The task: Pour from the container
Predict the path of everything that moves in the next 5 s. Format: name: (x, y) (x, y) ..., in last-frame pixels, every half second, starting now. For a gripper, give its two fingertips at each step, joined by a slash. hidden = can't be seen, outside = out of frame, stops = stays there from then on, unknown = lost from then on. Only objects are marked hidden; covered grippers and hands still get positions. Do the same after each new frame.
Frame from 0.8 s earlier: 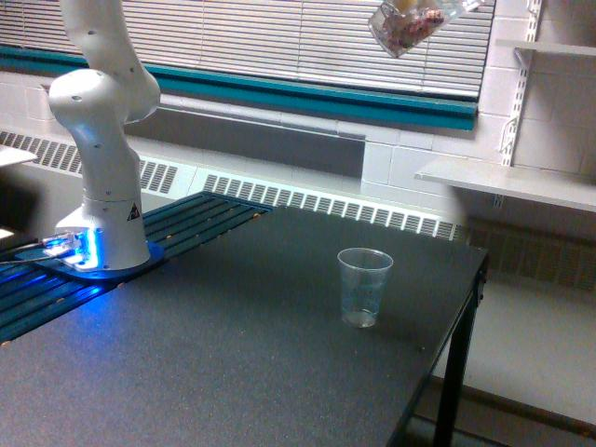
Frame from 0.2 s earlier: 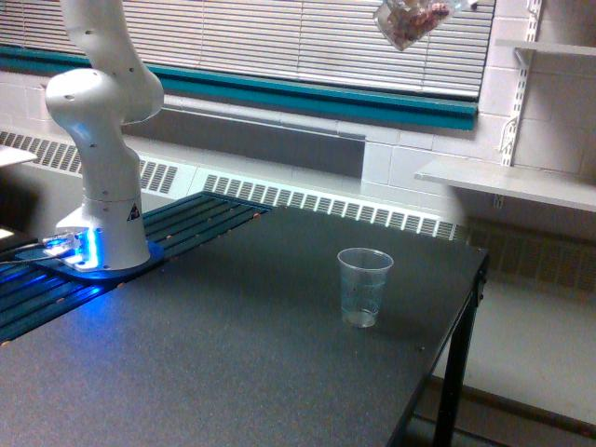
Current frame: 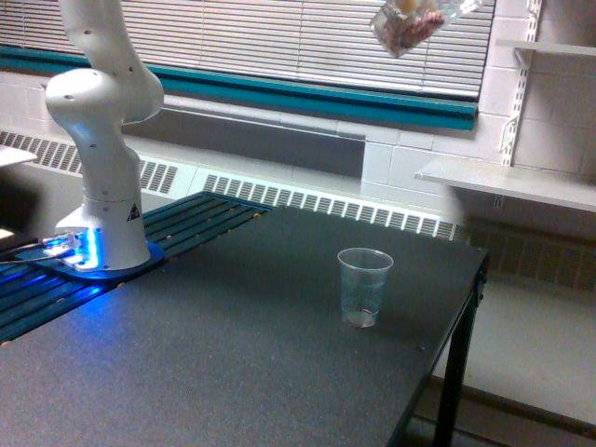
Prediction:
clear plastic container: (424, 13) (408, 49) (386, 97) (366, 124) (348, 146) (332, 164) (321, 185) (319, 196) (319, 205) (321, 208) (323, 212)
small reddish pieces: (413, 32) (394, 74) (372, 118) (352, 143) (331, 163) (315, 179) (305, 198) (304, 208) (305, 216) (308, 220) (315, 225)
gripper: (423, 18)/(424, 19) (403, 67)/(404, 67) (382, 111)/(383, 110) (362, 140)/(363, 139) (344, 158)/(345, 156) (329, 176)/(330, 174) (314, 195)/(315, 193) (311, 206)/(312, 204) (312, 214)/(314, 211) (313, 215)/(315, 213) (316, 219)/(318, 217)

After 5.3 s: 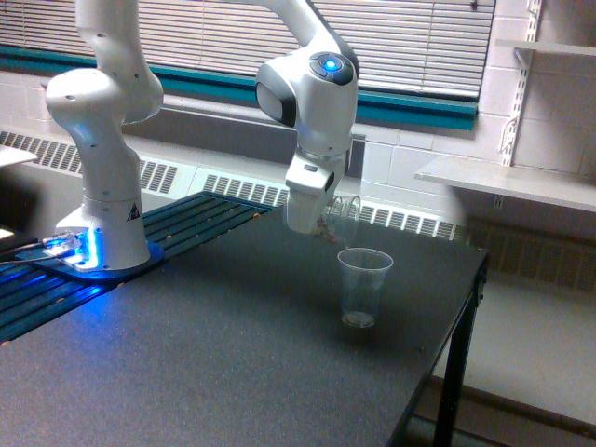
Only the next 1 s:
small reddish pieces: (320, 229) (339, 264) (358, 298)

